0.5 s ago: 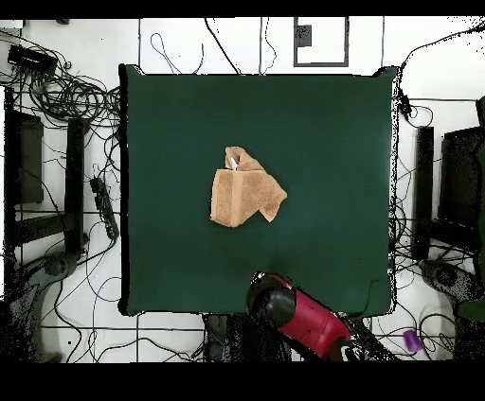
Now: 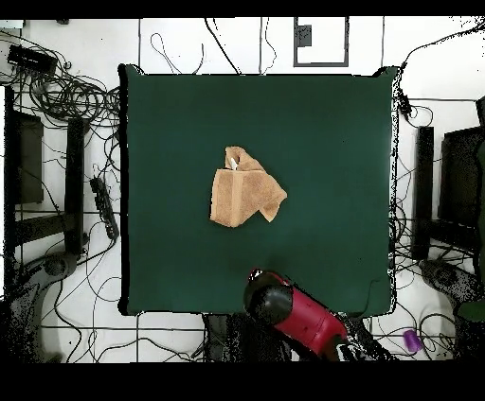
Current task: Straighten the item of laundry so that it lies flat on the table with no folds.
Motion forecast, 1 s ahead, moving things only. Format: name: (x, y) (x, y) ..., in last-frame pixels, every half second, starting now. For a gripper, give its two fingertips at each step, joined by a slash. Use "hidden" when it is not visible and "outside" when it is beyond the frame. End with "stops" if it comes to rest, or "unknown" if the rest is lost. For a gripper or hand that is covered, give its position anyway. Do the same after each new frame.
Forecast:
gripper: (264, 275)/(278, 281) (258, 270)/(272, 276) (254, 264)/(268, 271)

